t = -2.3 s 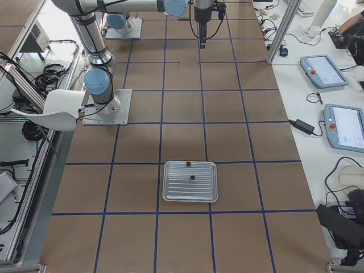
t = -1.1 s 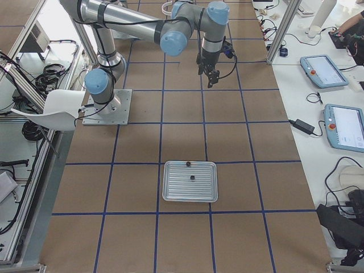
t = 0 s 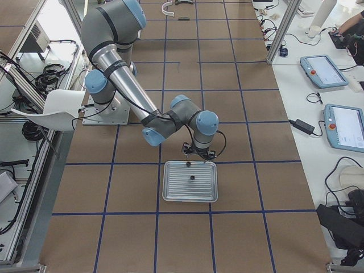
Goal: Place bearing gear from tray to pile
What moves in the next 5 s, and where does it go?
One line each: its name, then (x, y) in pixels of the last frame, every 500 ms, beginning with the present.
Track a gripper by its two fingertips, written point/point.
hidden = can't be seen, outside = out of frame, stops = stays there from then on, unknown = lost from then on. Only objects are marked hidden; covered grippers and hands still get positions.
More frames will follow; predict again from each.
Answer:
small black bearing gear: (188, 164) hidden hidden hidden hidden hidden (202, 95) (196, 68) (192, 58) (191, 63) (189, 67)
robot's left gripper: outside outside outside outside outside outside outside outside outside outside/(202, 1) (206, 8)/(206, 15)
robot's right gripper: (188, 157)/(204, 162) (185, 161)/(199, 166) (182, 162)/(195, 166) (187, 164)/(191, 165) (191, 157)/(196, 158) (198, 125)/(202, 127) (205, 85)/(208, 88) (193, 57)/(196, 59) (191, 54)/(193, 56) (193, 57)/(202, 63) (205, 78)/(215, 87)

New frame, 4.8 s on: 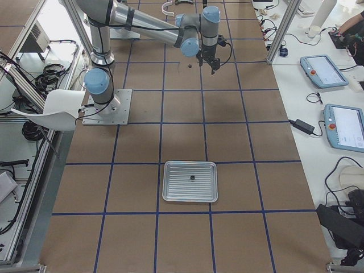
small black bearing gear: (192, 177) (192, 177) hidden hidden hidden hidden hidden hidden (201, 71) (198, 59) (199, 61)
robot's left gripper: (205, 2)/(205, 10) (208, 25)/(208, 32) (198, 47)/(199, 55) (192, 58)/(193, 67) (190, 63)/(190, 69) (191, 65)/(191, 68) (198, 49)/(198, 52) (201, 19)/(201, 21) (193, 4)/(193, 6) (186, 6)/(186, 8) (186, 9)/(186, 11)
robot's right gripper: (201, 66)/(212, 74) (204, 107)/(213, 119) (194, 155)/(203, 170) (190, 171)/(201, 184) (190, 176)/(197, 184) (191, 178)/(195, 181) (197, 150)/(200, 154) (206, 100)/(208, 103) (199, 66)/(200, 69) (195, 56)/(195, 59) (197, 54)/(198, 57)

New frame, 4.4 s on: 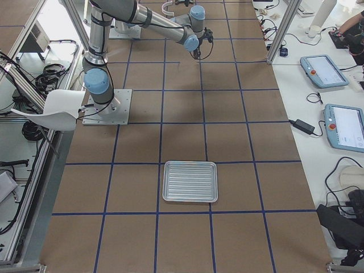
robot's left gripper: (187, 6)/(186, 8) (186, 8)/(186, 10) (188, 8)/(188, 10) (201, 3)/(199, 9) (203, 21)/(203, 29) (200, 46)/(202, 54) (198, 58)/(200, 65) (201, 62)/(201, 65) (207, 48)/(207, 50) (206, 16)/(205, 18) (194, 3)/(194, 5)
robot's right gripper: (195, 56)/(196, 59) (196, 54)/(197, 57) (203, 47)/(205, 56) (204, 46)/(207, 57) (206, 51)/(209, 61) (198, 41)/(197, 51) (192, 41)/(190, 52) (203, 37)/(200, 48) (210, 38)/(207, 49) stops

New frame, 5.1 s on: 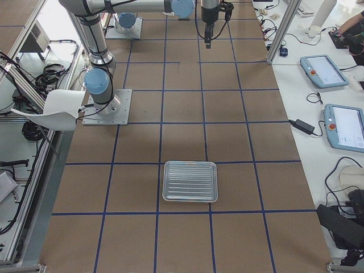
robot's left gripper: (193, 2)/(192, 3) (187, 2)/(187, 3) (188, 7)/(187, 8) (188, 8)/(188, 9) (193, 5)/(192, 8) (197, 0)/(196, 3) outside outside outside stops

